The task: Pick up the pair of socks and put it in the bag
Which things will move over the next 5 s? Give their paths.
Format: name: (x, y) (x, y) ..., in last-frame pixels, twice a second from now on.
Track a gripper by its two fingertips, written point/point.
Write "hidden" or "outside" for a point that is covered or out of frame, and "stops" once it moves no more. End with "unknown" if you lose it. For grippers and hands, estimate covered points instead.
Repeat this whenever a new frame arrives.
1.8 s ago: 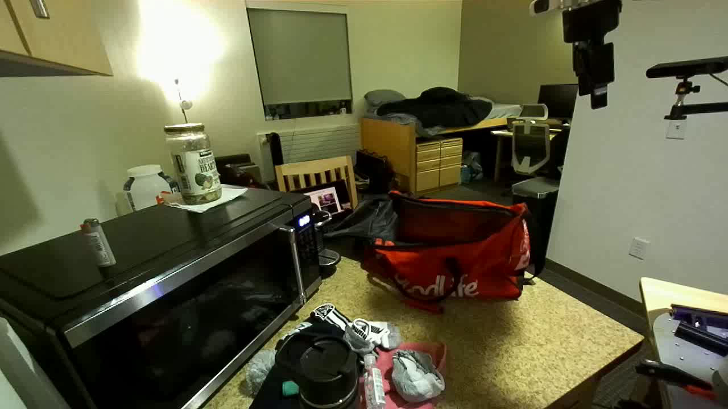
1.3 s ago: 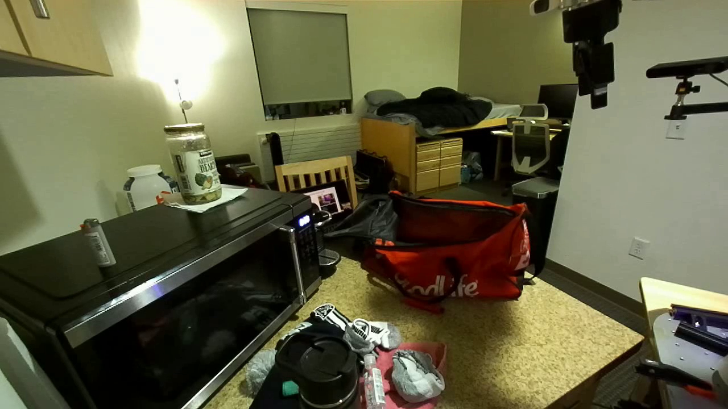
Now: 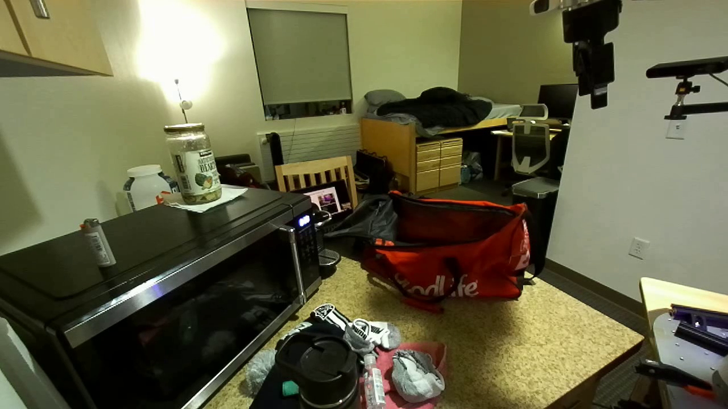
gripper: (587, 94)/(598, 107) (587, 94)/(598, 107) (587, 94)/(598, 107) (587, 94)/(598, 107) (582, 97)/(595, 110) (545, 128)/(560, 139) (509, 167)/(521, 177) (486, 206)/(496, 217) (466, 232)/(472, 246) (445, 247)/(448, 263) (423, 272)/(424, 290)

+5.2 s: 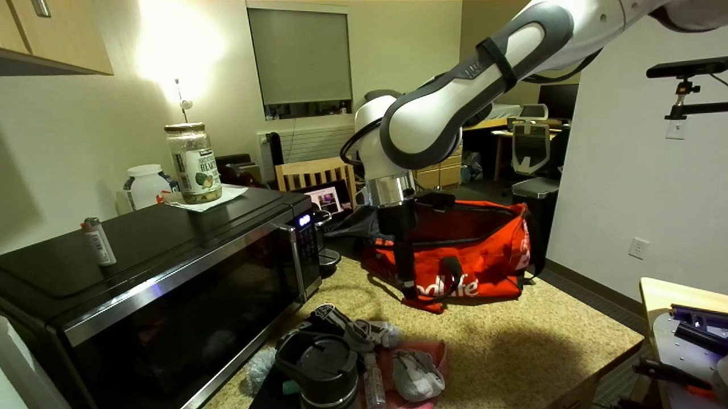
gripper: (413, 279)/(414, 297) (407, 289)/(406, 308) (413, 297)/(412, 317) (423, 309)/(422, 331) (424, 324)/(420, 352) (423, 320)/(416, 350) (429, 340)/(421, 374) (419, 347)/(410, 382) (418, 344)/(409, 379) (422, 355)/(414, 389) (419, 369)/(415, 388)

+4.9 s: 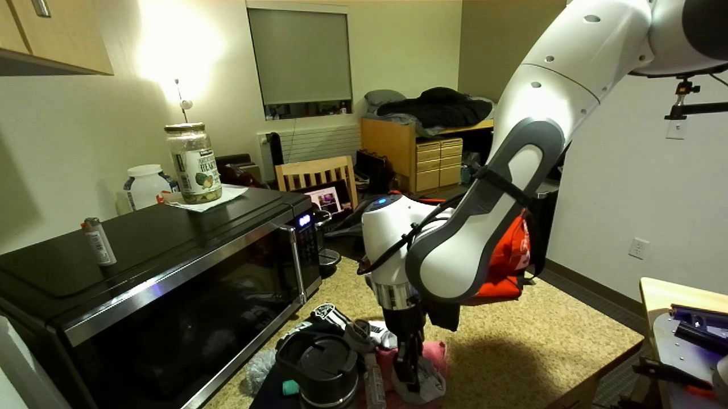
grey rolled pair of socks: (417, 381) (419, 380) (411, 343) (407, 320) (405, 299) (403, 279) (407, 262) (411, 245) (414, 231) (416, 202) (412, 189)
gripper: (419, 367)/(415, 388) (419, 373)/(417, 383) (415, 340)/(412, 347) (407, 303)/(404, 309) (407, 285)/(403, 291) (406, 279)/(402, 284) (409, 265)/(405, 270) (414, 243)/(410, 247) (419, 232)/(414, 236) (420, 202)/(415, 206) (414, 187)/(410, 191)

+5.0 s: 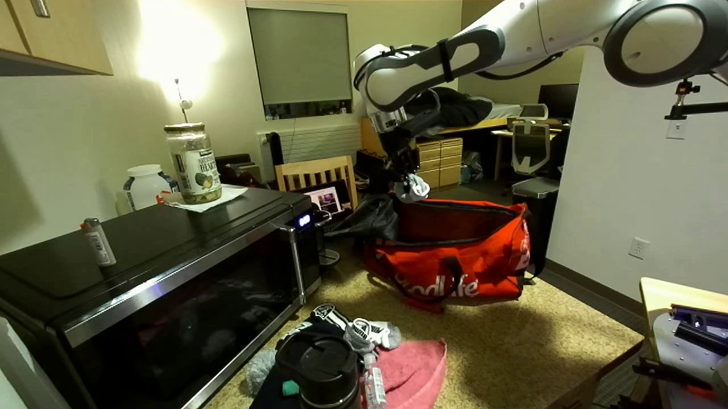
grey rolled pair of socks: (412, 189) (413, 180) (414, 161) (430, 165) (441, 182) hidden hidden hidden hidden hidden hidden
gripper: (414, 187)/(410, 191) (414, 180)/(410, 185) (417, 158)/(412, 162) (437, 168)/(432, 172) (446, 183)/(441, 186) (438, 196)/(425, 205) (431, 201)/(412, 215) (418, 210)/(399, 223) (419, 226)/(406, 239) (423, 215)/(411, 228) (426, 213)/(416, 227)

